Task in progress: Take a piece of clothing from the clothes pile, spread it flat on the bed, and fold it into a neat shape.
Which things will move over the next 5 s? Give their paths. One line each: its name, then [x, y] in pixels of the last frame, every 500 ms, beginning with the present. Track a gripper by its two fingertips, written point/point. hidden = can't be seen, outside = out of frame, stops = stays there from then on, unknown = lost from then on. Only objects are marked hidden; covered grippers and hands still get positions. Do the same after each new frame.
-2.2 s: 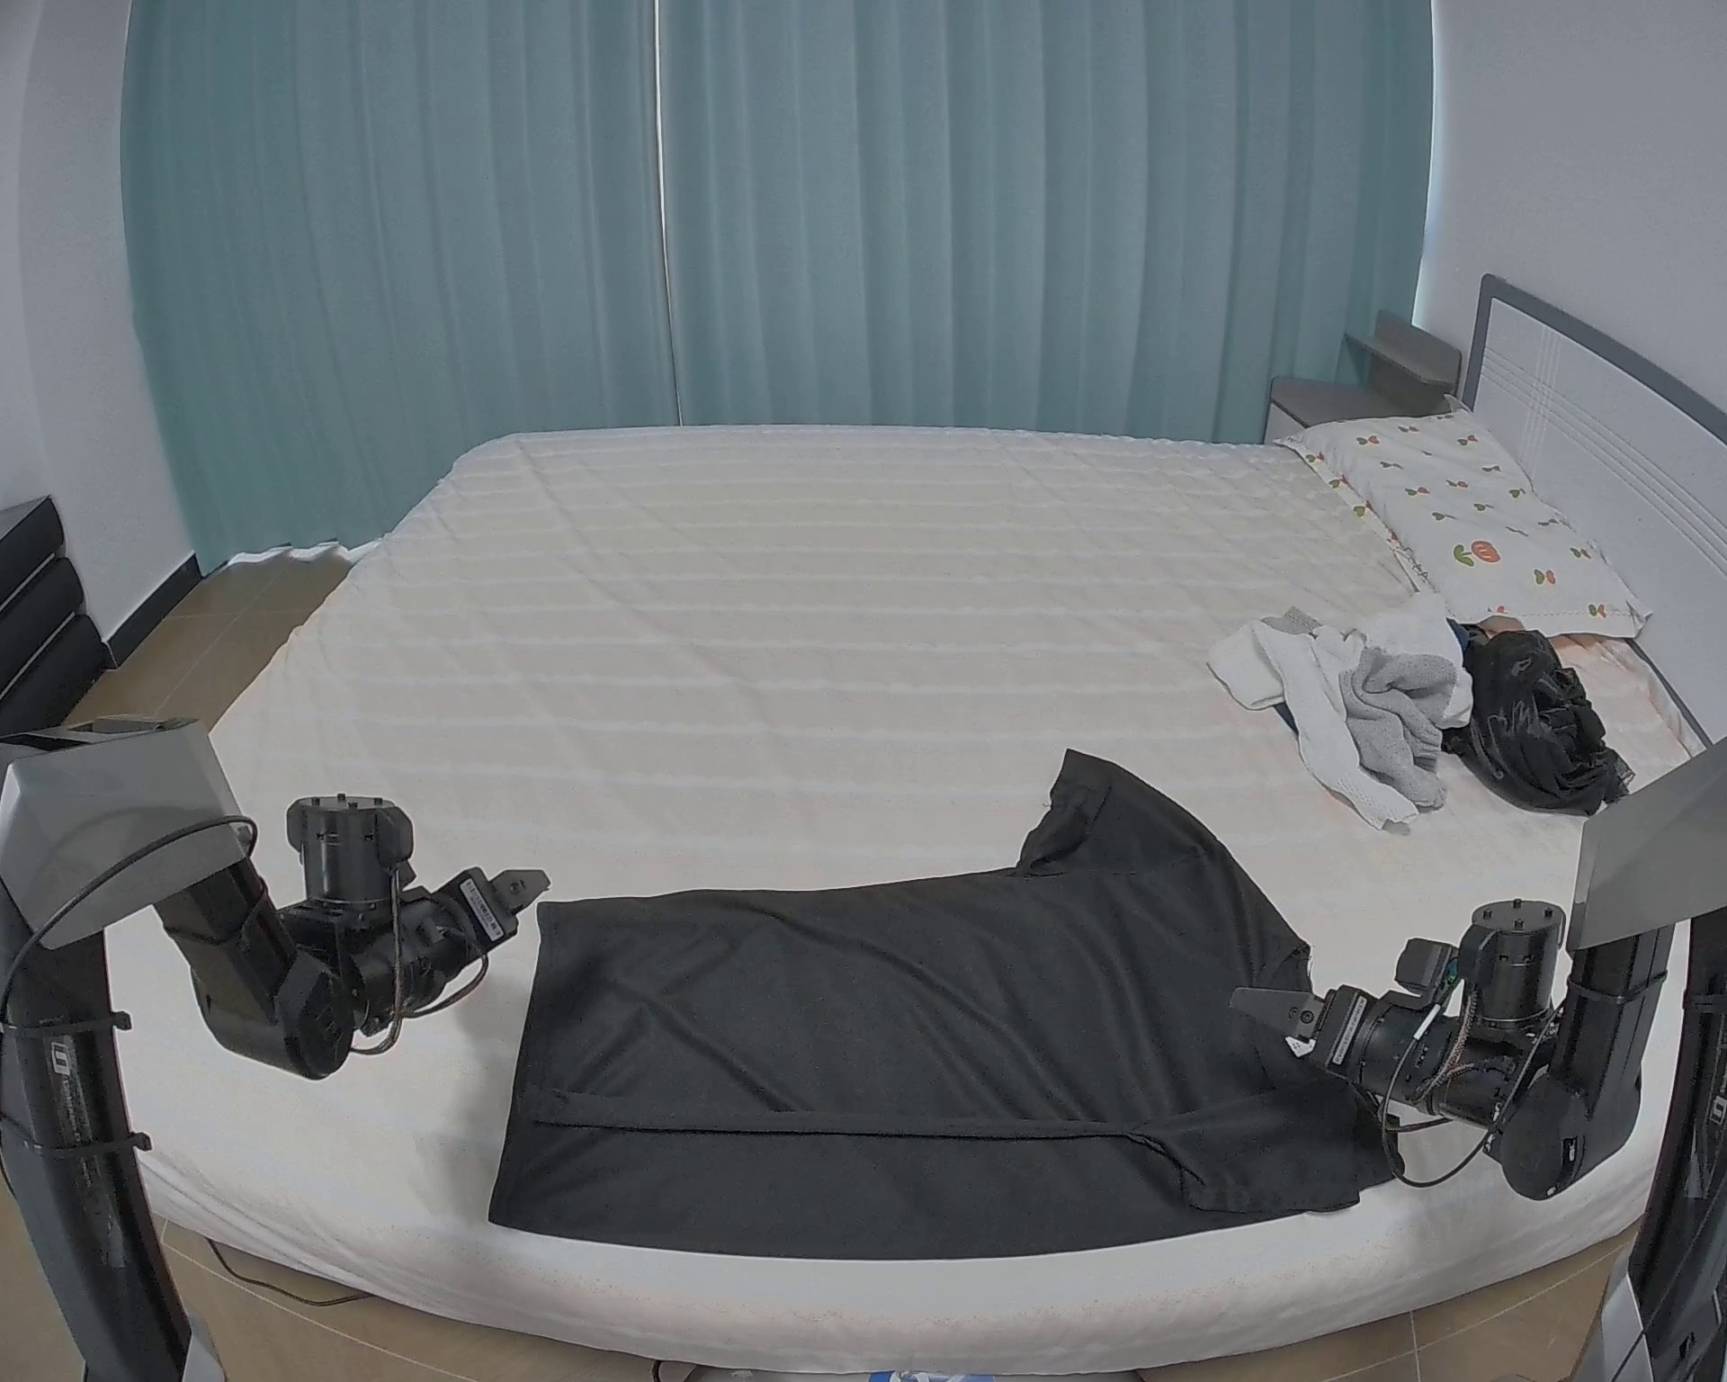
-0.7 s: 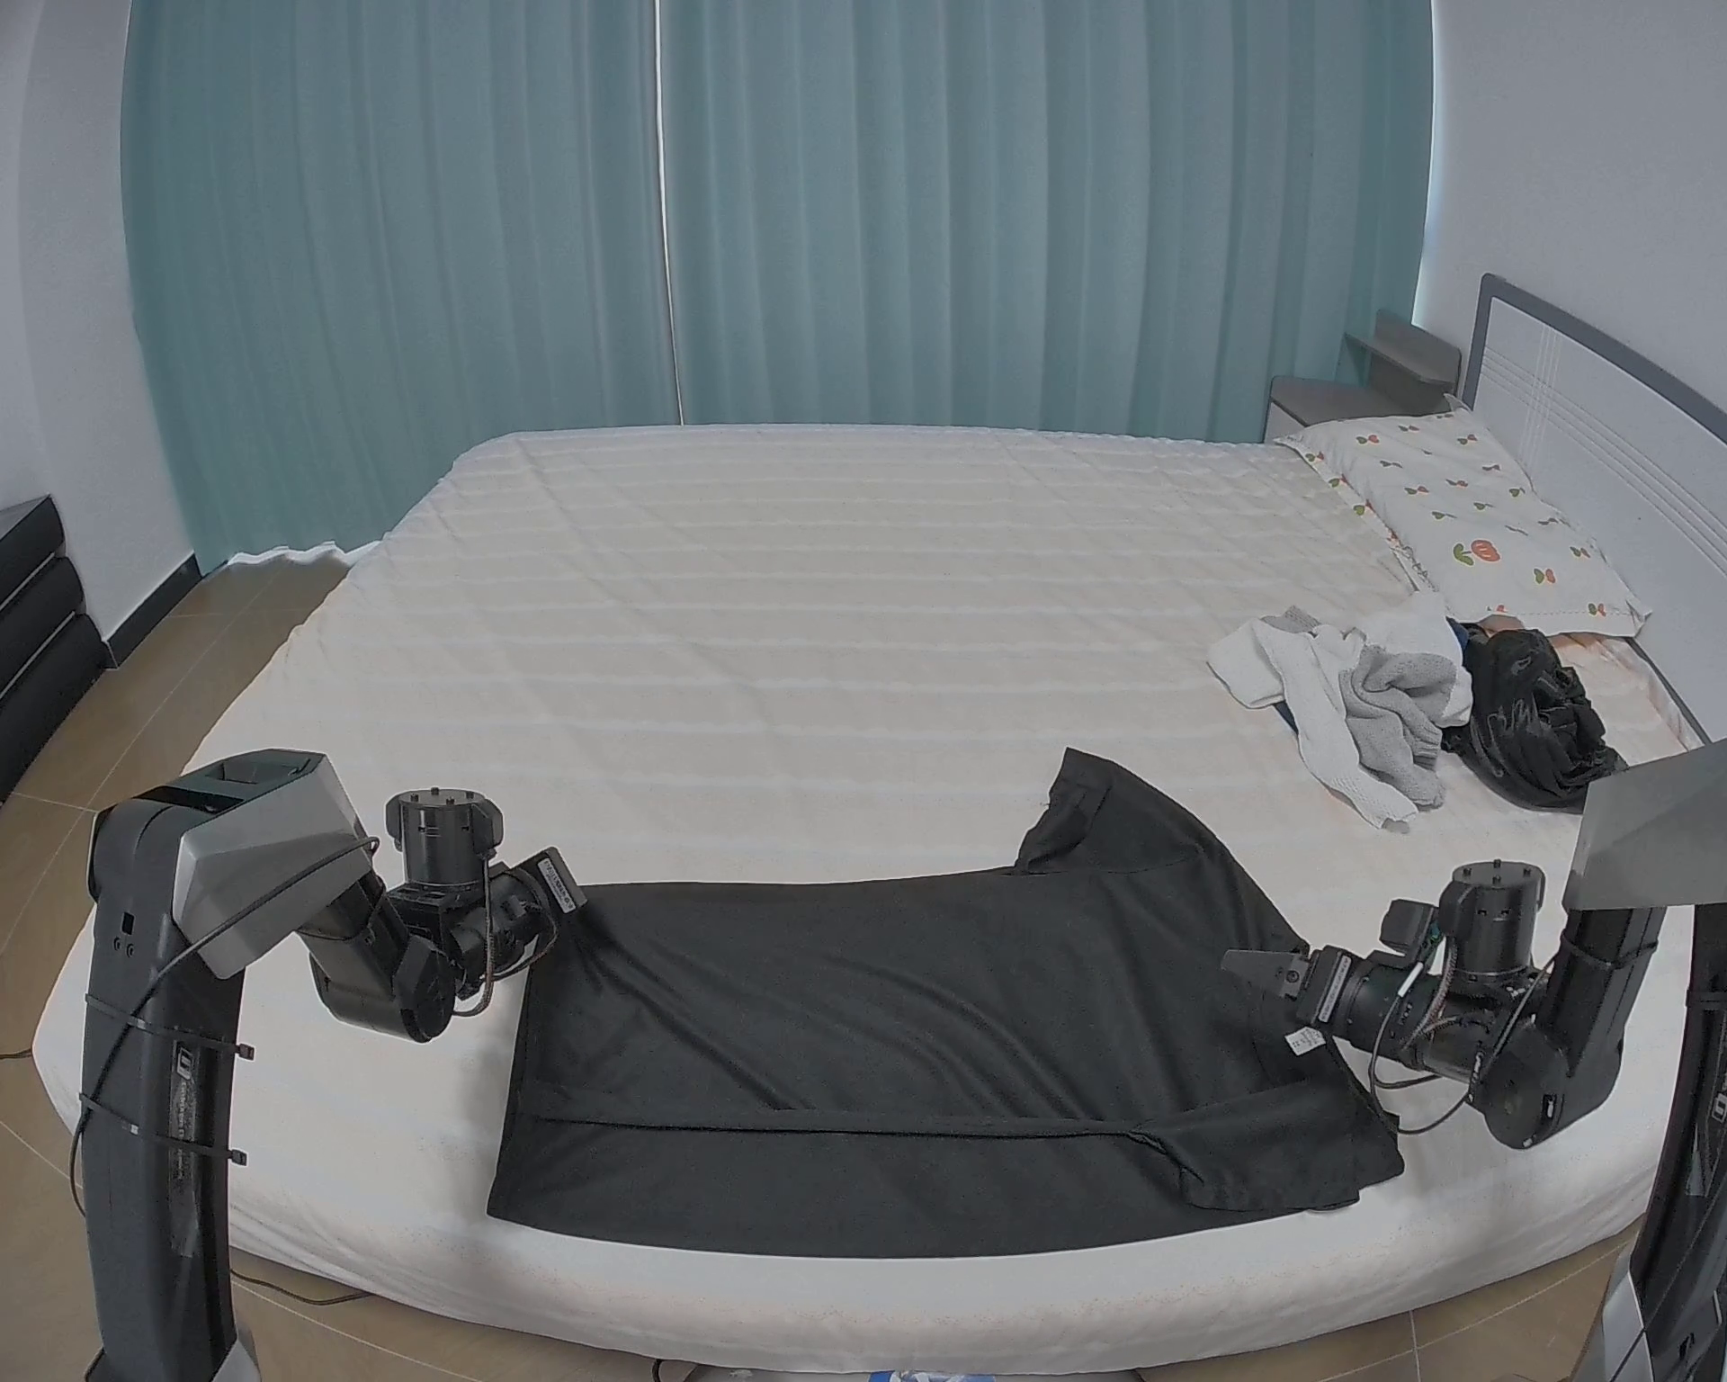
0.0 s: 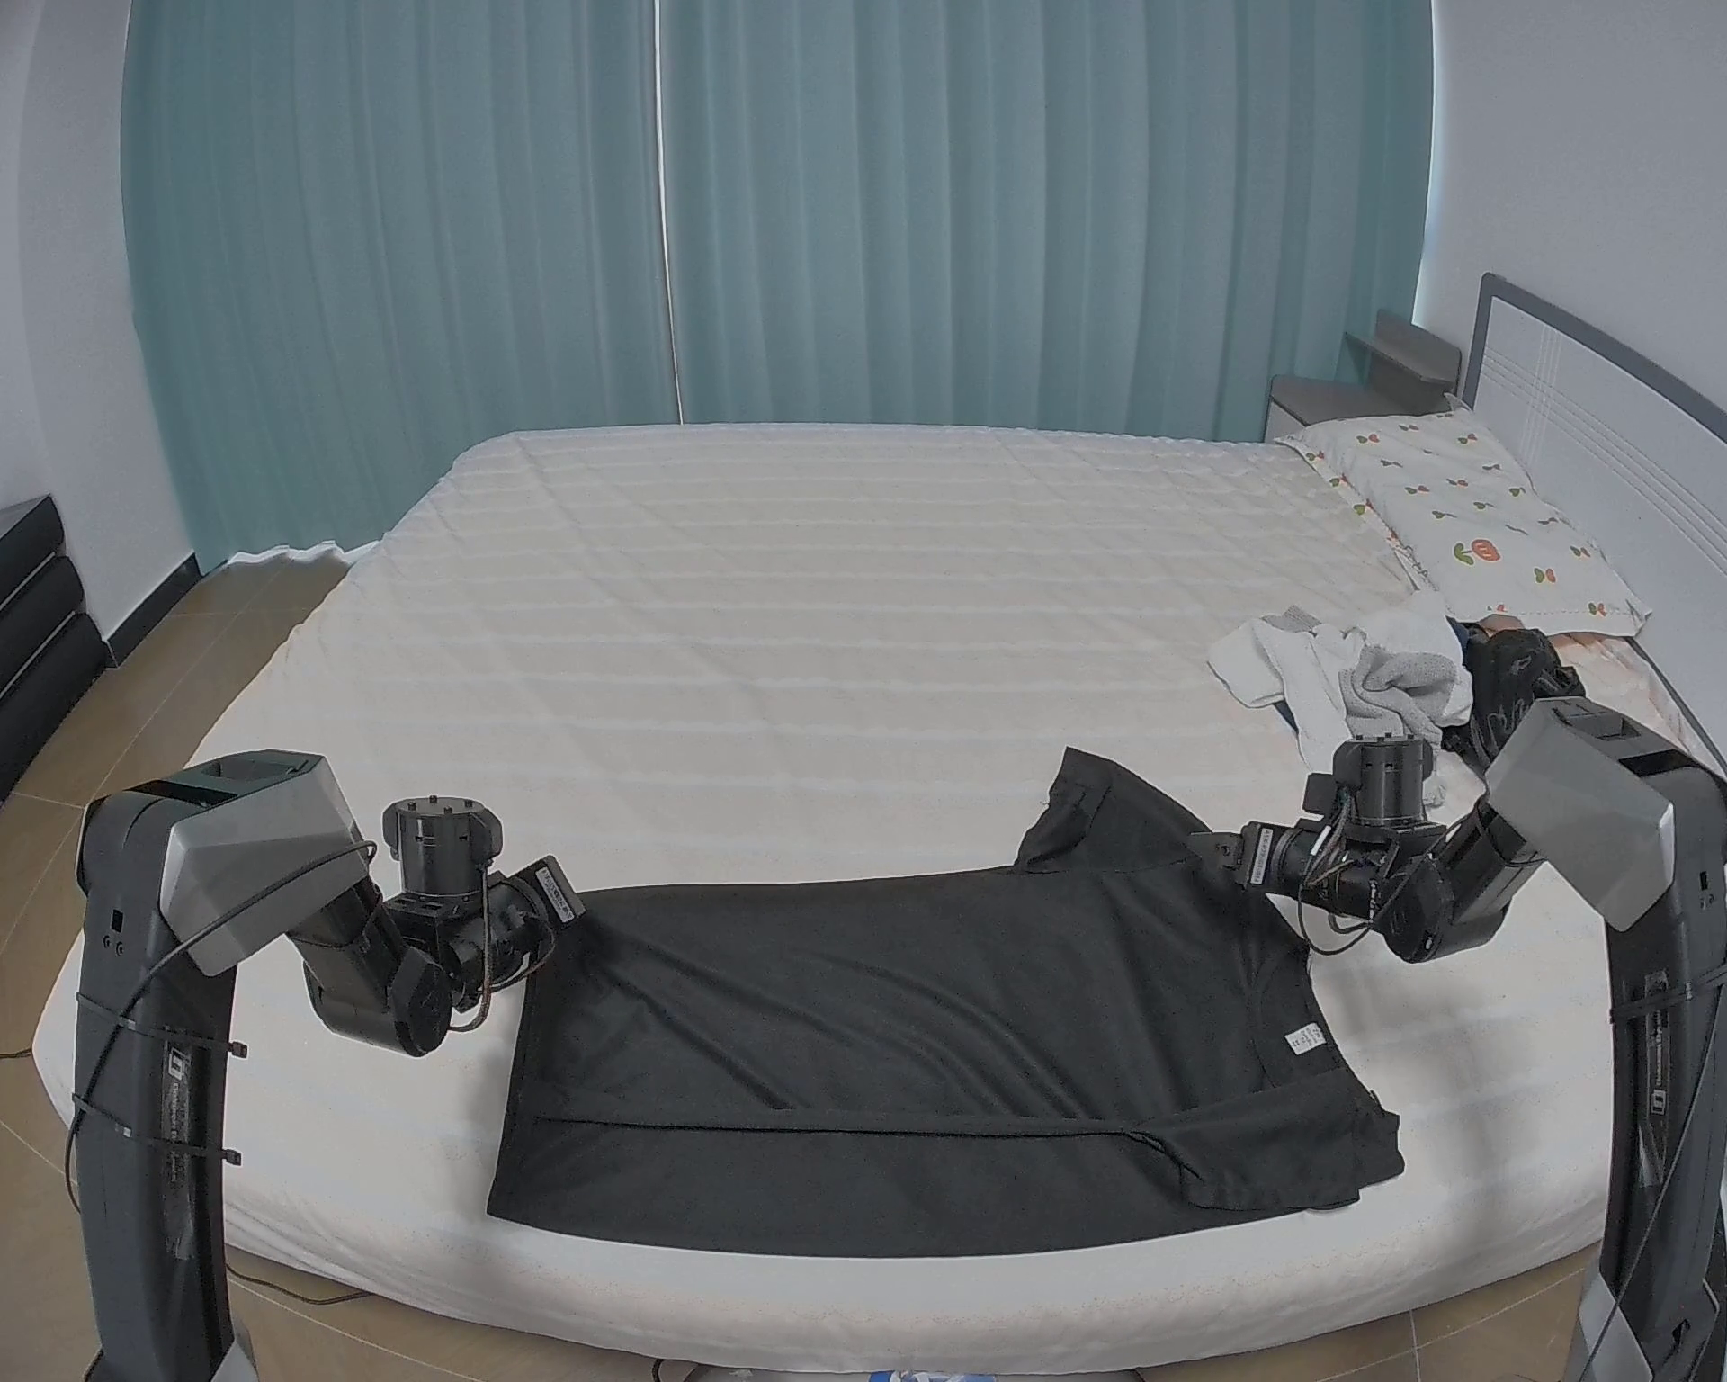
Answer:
black T-shirt: [947, 1036] [947, 1036] [947, 1036] [947, 1030] [947, 1024] [947, 1023] [943, 1029] [938, 1024] [936, 1035] [939, 1069] [942, 1095]
robot's left gripper: [553, 888]/[559, 885] [550, 890]/[556, 887] [547, 887]/[553, 883] [541, 878]/[547, 874] [530, 860]/[536, 857] [522, 860]/[528, 856] [500, 861]/[507, 858] [512, 834]/[518, 831] [515, 850]/[521, 848] [502, 908]/[509, 907] [494, 1002]/[501, 1000]
robot's right gripper: [1196, 833]/[1280, 846] [1166, 826]/[1242, 835] [1206, 825]/[1210, 826] [1249, 808]/[1253, 810] [1266, 790]/[1270, 792] [1283, 787]/[1287, 789] [1286, 814]/[1289, 816] [1305, 783]/[1309, 785] [1307, 812]/[1311, 814] [1319, 883]/[1322, 885] [1322, 1005]/[1325, 1006]

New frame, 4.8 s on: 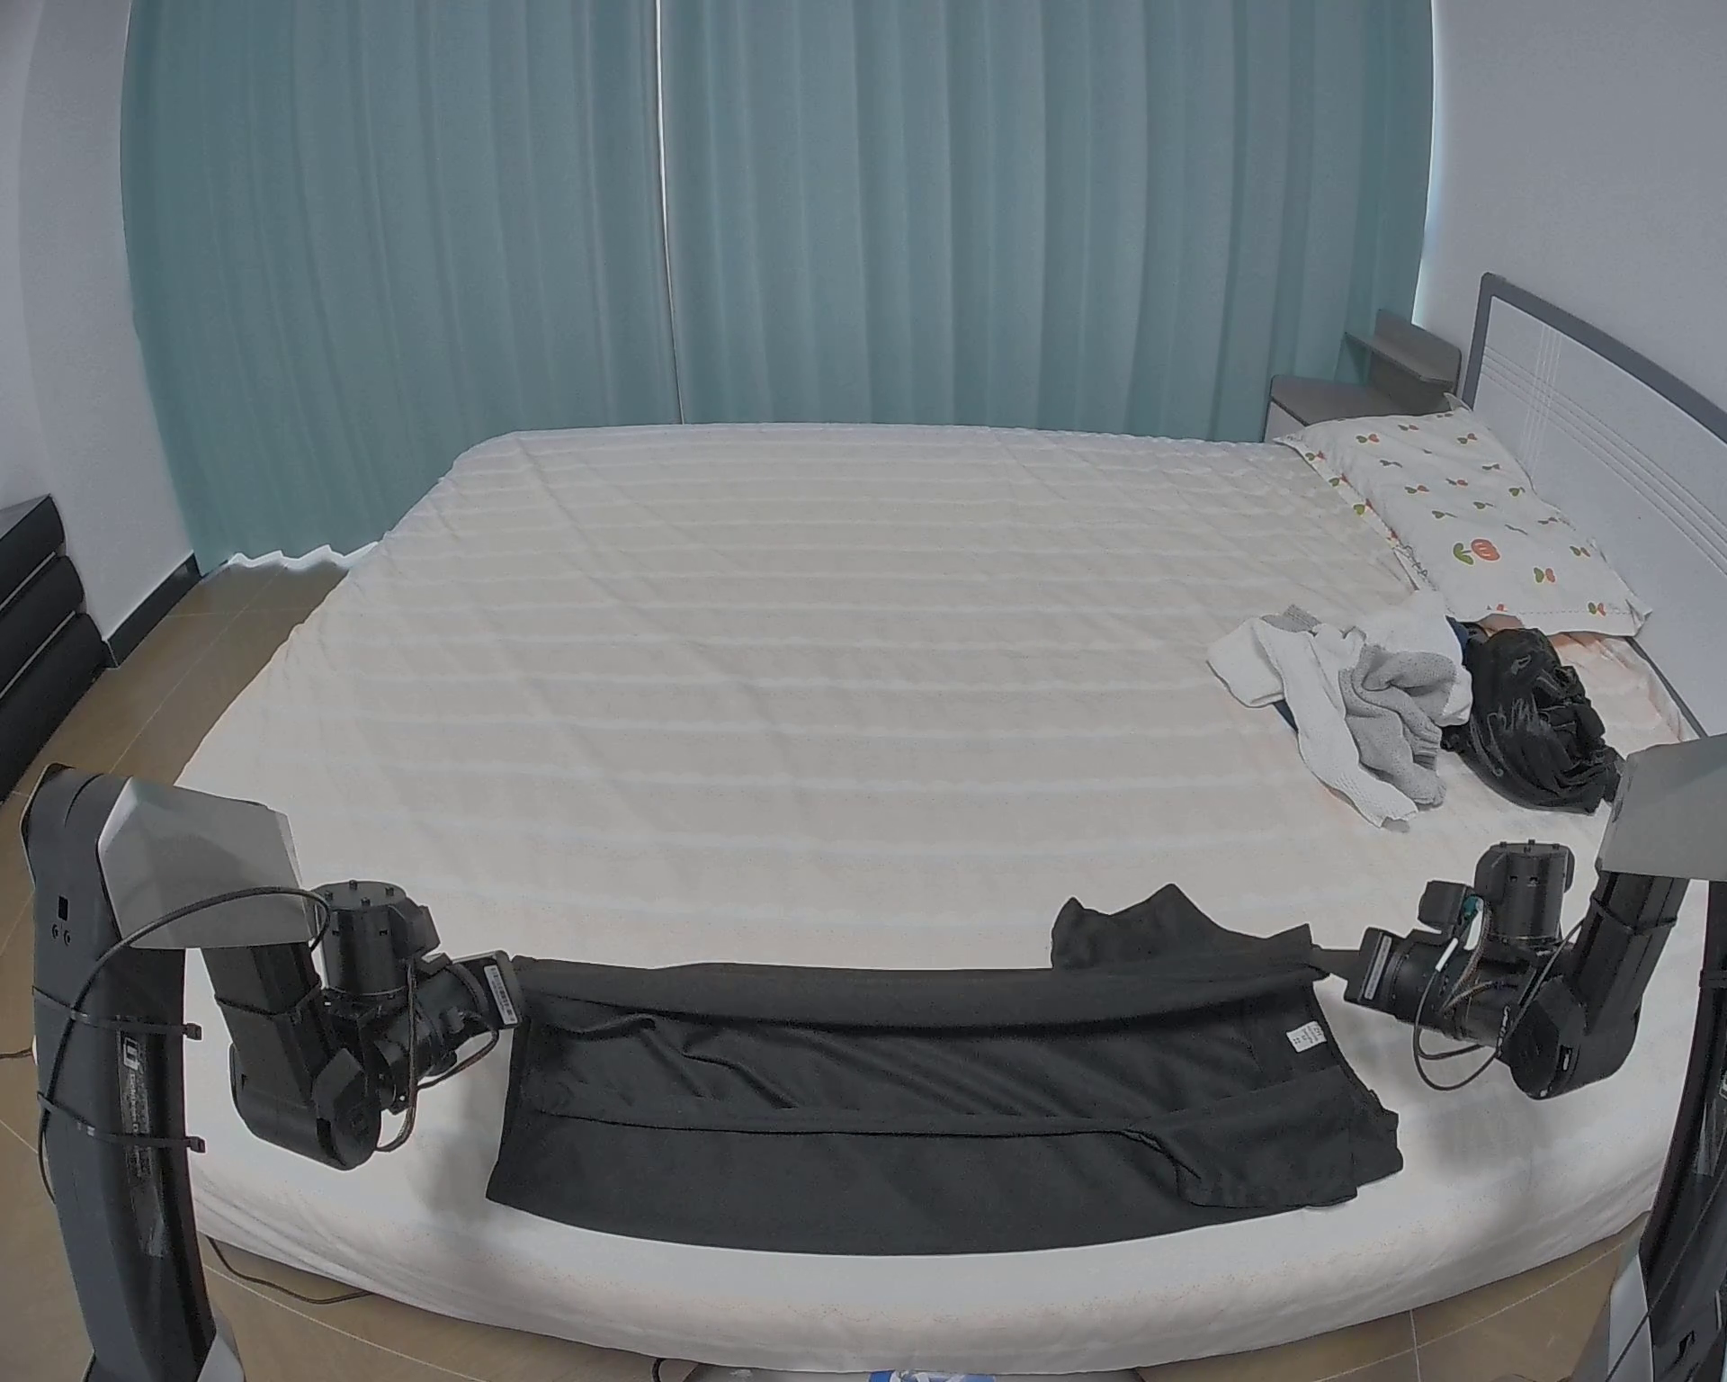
robot's left gripper: [495, 965]/[502, 963] [506, 1042]/[513, 1041] [467, 1055]/[568, 1043] [447, 1048]/[535, 1007] [443, 1028]/[518, 971] [443, 1030]/[517, 974] [443, 1033]/[518, 977] [446, 1039]/[522, 984] [448, 1043]/[524, 988] [466, 1050]/[545, 998] [468, 1041]/[547, 988]
robot's right gripper: [1321, 957]/[1325, 959] [1314, 1040]/[1318, 1041] [1290, 1014]/[1359, 1035] [1266, 942]/[1332, 971] [1194, 965]/[1266, 994] [1204, 989]/[1241, 1002] [1248, 1004]/[1251, 1006] [1287, 1022]/[1290, 1024] [1292, 1058]/[1296, 1059] [1280, 1070]/[1317, 1076] [1278, 1013]/[1340, 1068]

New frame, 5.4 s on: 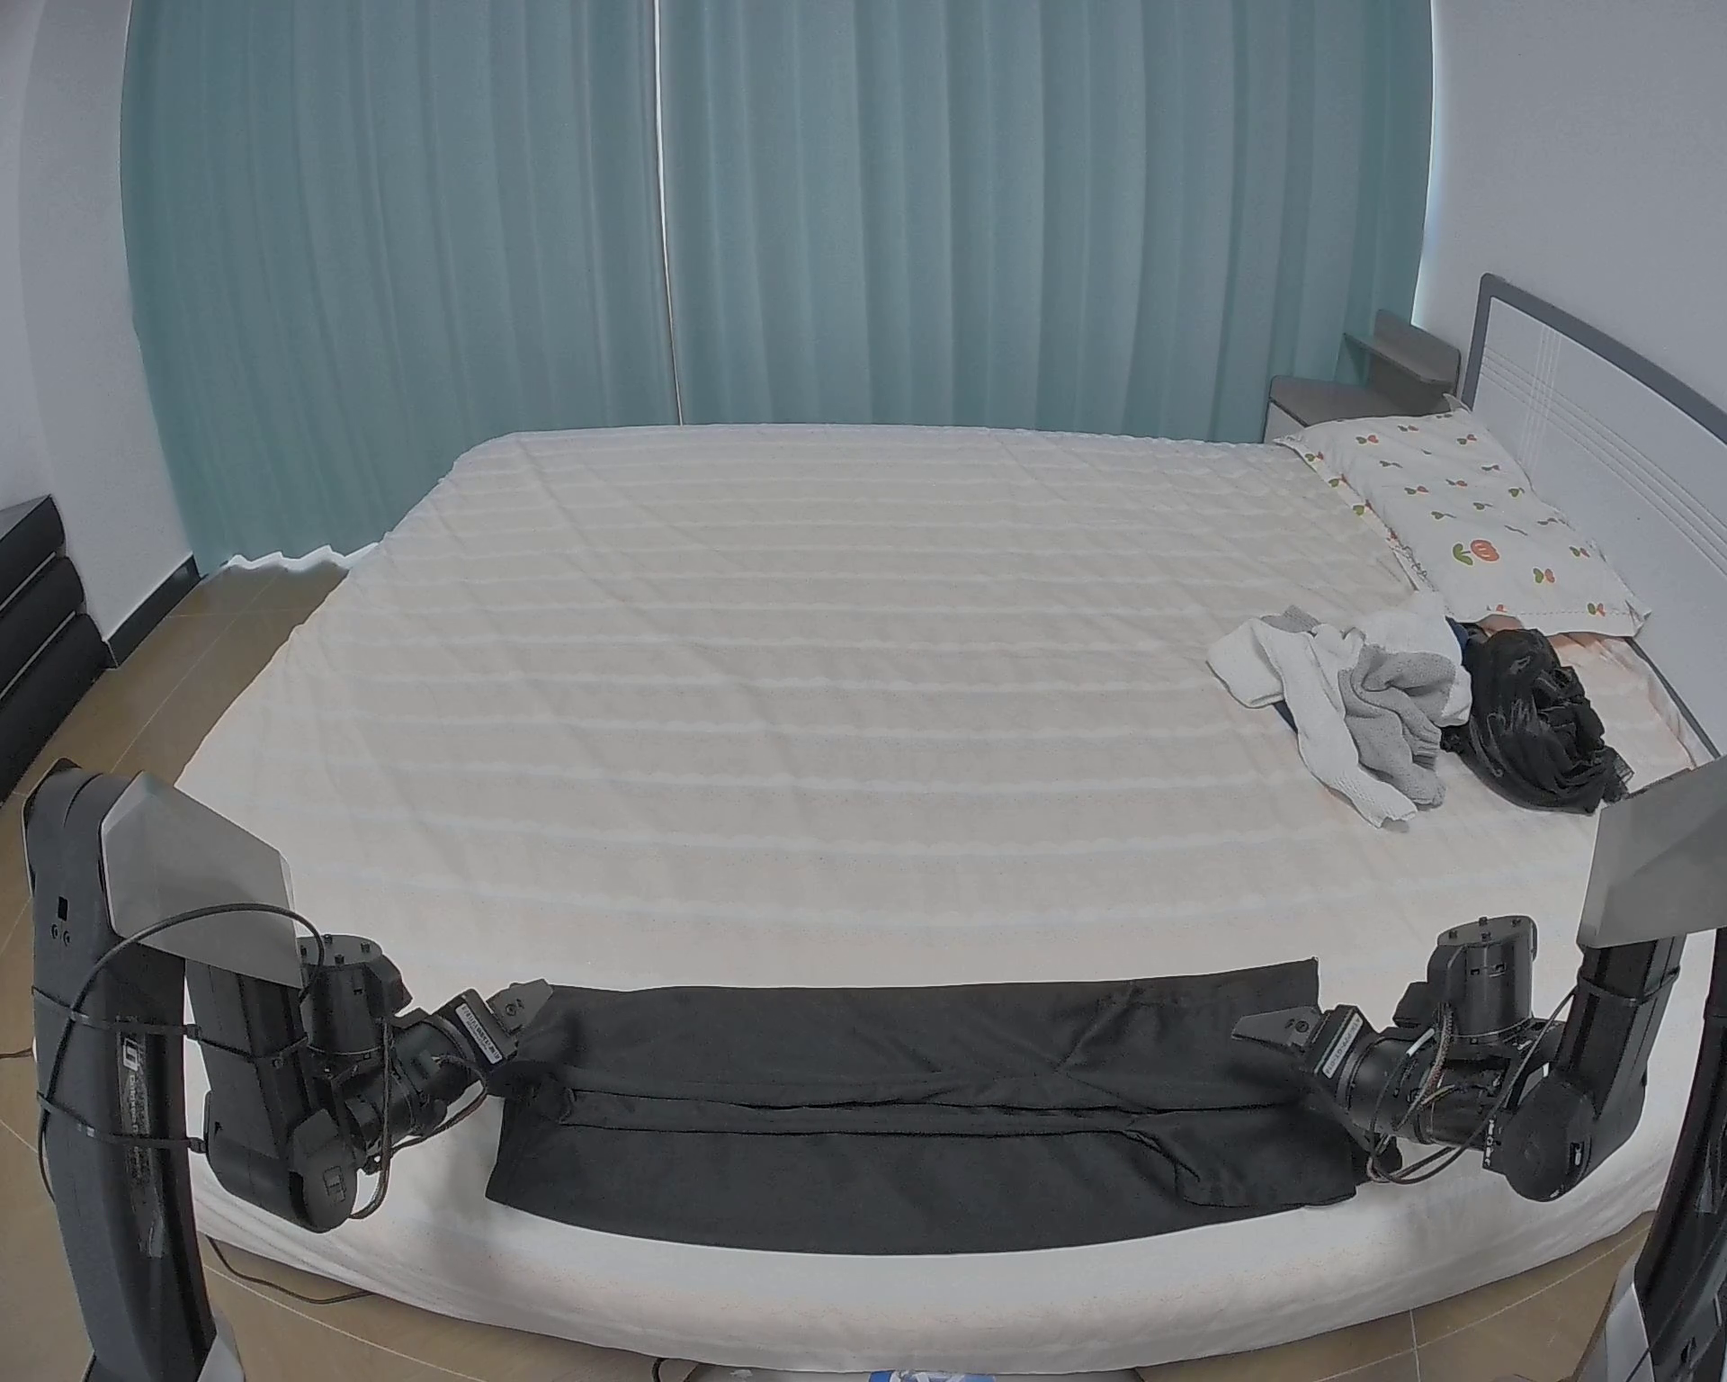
robot's left gripper: [466, 1039]/[544, 987] [461, 1039]/[538, 985] [459, 1038]/[535, 984] [458, 1037]/[535, 983] [450, 1041]/[528, 987] [457, 1074]/[539, 1024] [481, 1088]/[562, 1053] [512, 1060]/[517, 1058] [504, 939]/[509, 936] [468, 851]/[472, 848] [475, 954]/[479, 950]
robot's right gripper: [1243, 1021]/[1306, 1091] [1211, 1020]/[1278, 1092] [1220, 1037]/[1290, 1107] [1246, 1064]/[1258, 1075] [1263, 1042]/[1267, 1046] [1269, 996]/[1273, 1000] [1267, 997]/[1271, 1002] [1267, 986]/[1271, 990] [1276, 925]/[1279, 929] [1294, 864]/[1297, 869] [1308, 963]/[1311, 967]

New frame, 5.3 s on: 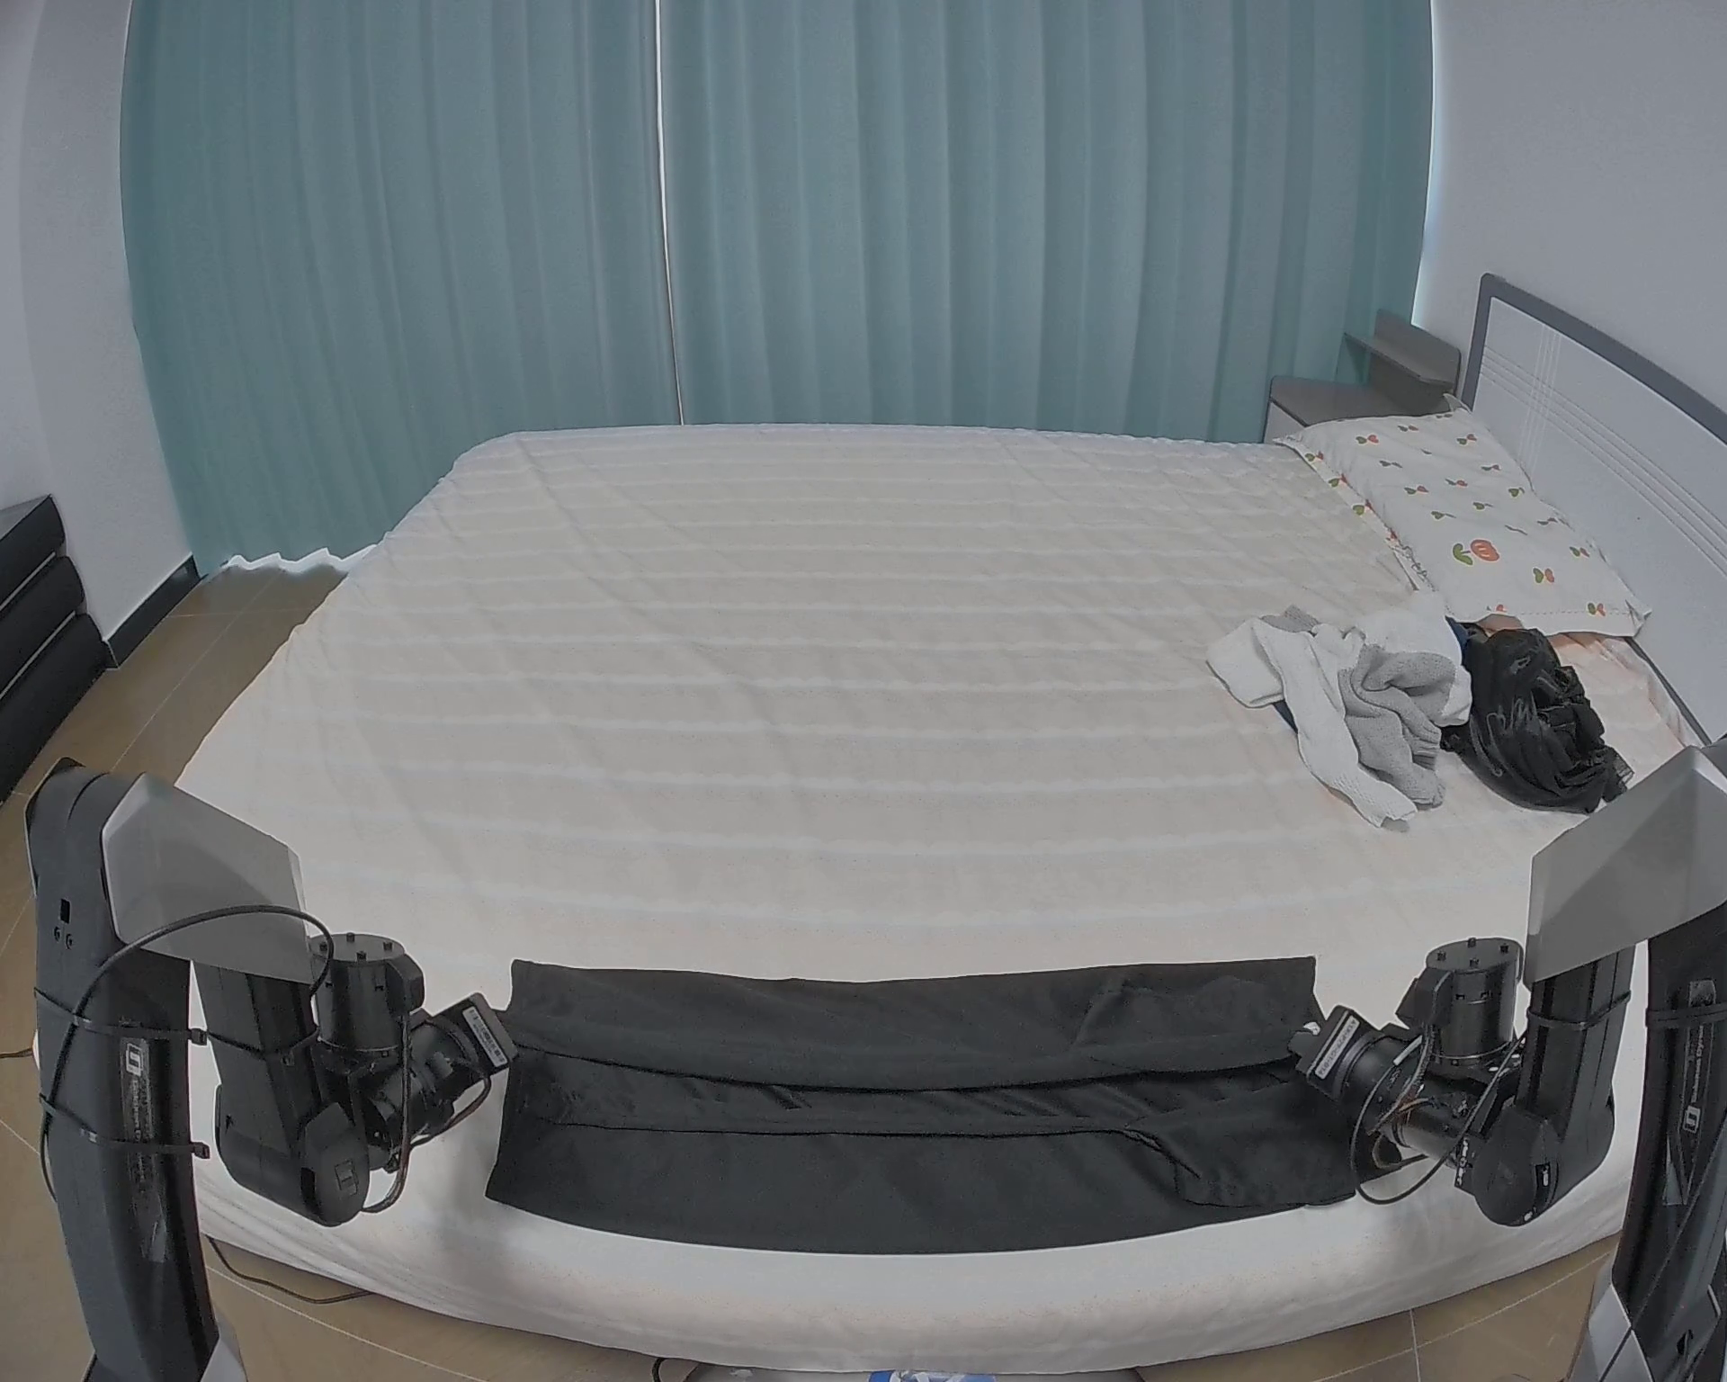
robot's left gripper: [484, 1024]/[489, 1021] [484, 1082]/[499, 1077] [425, 1084]/[523, 1050] [451, 1141]/[549, 1115] [495, 1164]/[514, 1161] [480, 1178]/[486, 1177] [426, 1171]/[515, 1154] [423, 1059]/[518, 1029] [484, 1061]/[587, 1054] [507, 1067]/[611, 1064] [488, 1075]/[597, 1074]
robot's right gripper: [1299, 1039]/[1303, 1042] [1289, 1078]/[1302, 1085] [1282, 1026]/[1355, 1080] [1293, 1018]/[1360, 1078] [1290, 1017]/[1355, 1079] stops

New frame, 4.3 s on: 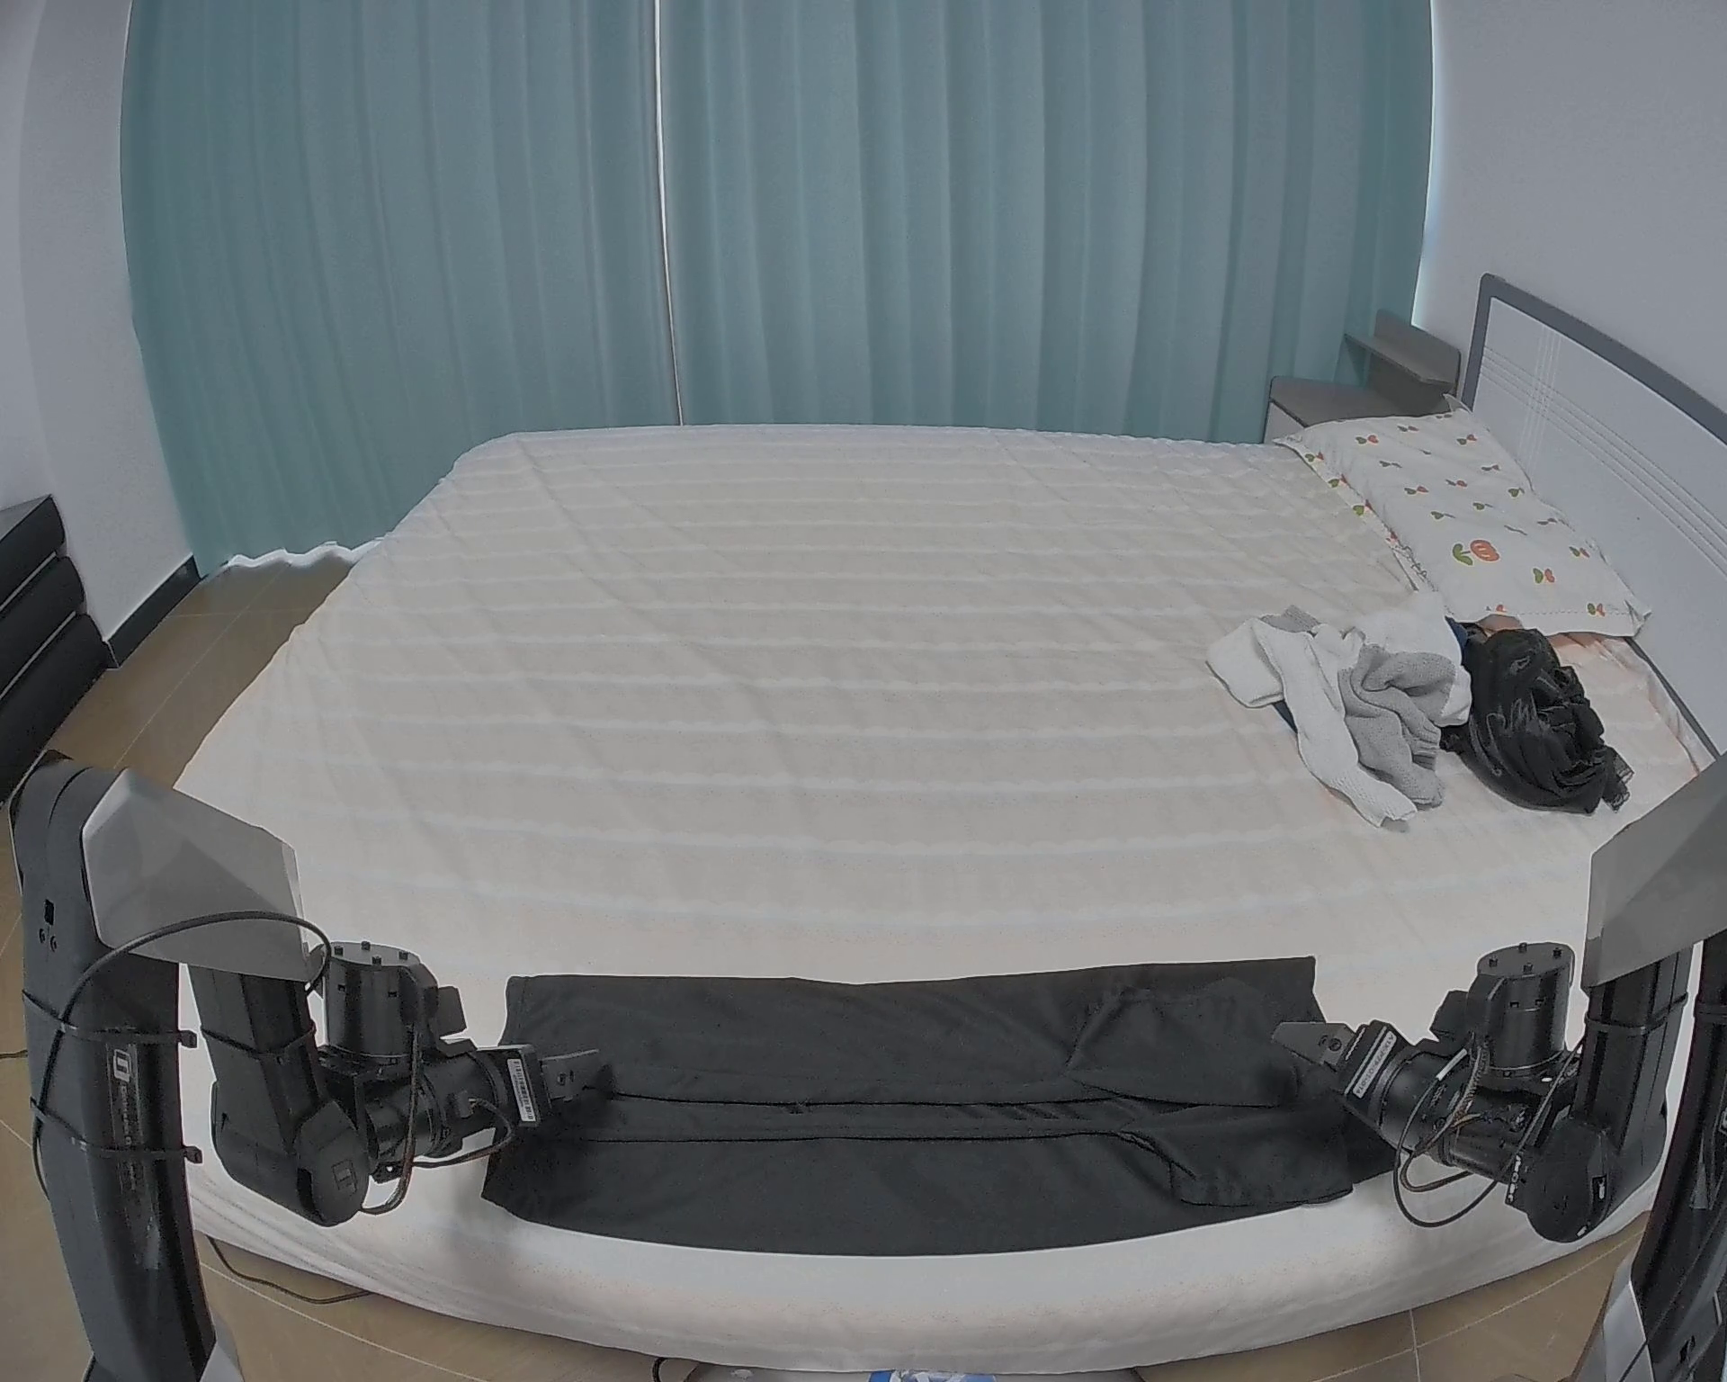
black T-shirt: [939, 1109] [939, 1109] [939, 1109] [939, 1109] [937, 1106] [928, 1080] [924, 1059] [916, 1057] [871, 1060] [810, 1064] [753, 1068]
robot's left gripper: [495, 1062]/[598, 1057] [494, 1077]/[601, 1075] [498, 1071]/[607, 1070] [559, 1091]/[583, 1091] [552, 1073]/[562, 1073] [535, 1055]/[546, 1055] [547, 1006]/[557, 1005] [576, 1001]/[587, 1001] [618, 983]/[629, 982] [680, 979]/[692, 979] [733, 957]/[745, 956]

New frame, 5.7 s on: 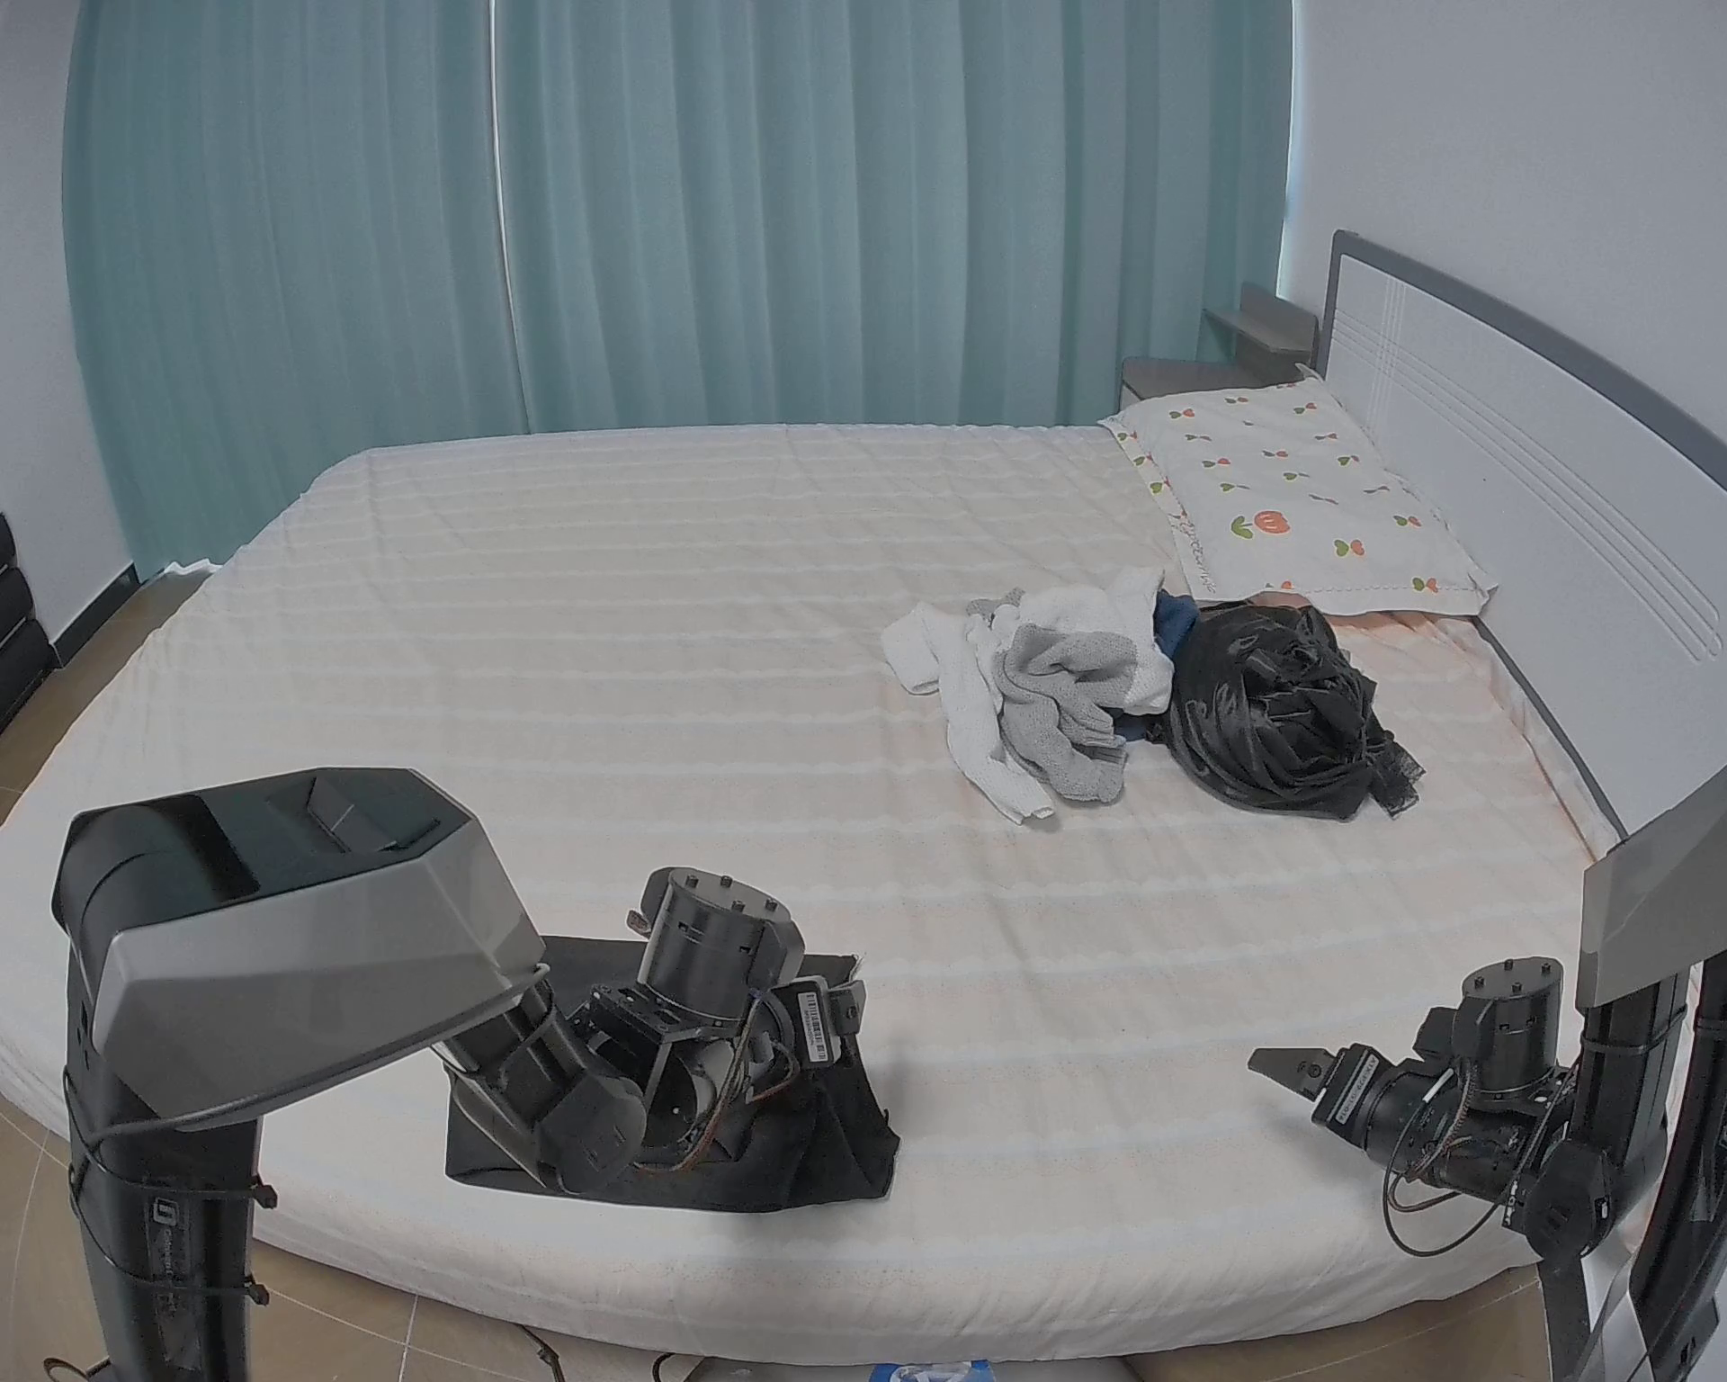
black T-shirt: [672, 1074] [674, 1061] [676, 1047] [680, 1036] [696, 1034] [809, 1038] [925, 1040] [1010, 1045] stops
robot's left gripper: [726, 1005]/[858, 990] [774, 1007]/[903, 968] [733, 1053]/[863, 1015] [679, 1053]/[809, 1014] [618, 1071]/[740, 1023] [578, 1061]/[689, 1004] [559, 1057]/[663, 995] [558, 1077]/[662, 1017] [560, 1096]/[665, 1040] [561, 1105]/[665, 1050] [562, 1109]/[667, 1055]
robot's right gripper: [1259, 1052]/[1332, 1105] [1260, 1054]/[1334, 1107] [1258, 1054]/[1332, 1107] [1231, 1050]/[1308, 1098] [1215, 1051]/[1295, 1097] [1194, 1030]/[1279, 1072] [1149, 999]/[1248, 1027] [1093, 948]/[1209, 938] [1069, 955]/[1172, 920] [1163, 899]/[1170, 898] [1188, 913]/[1201, 916]

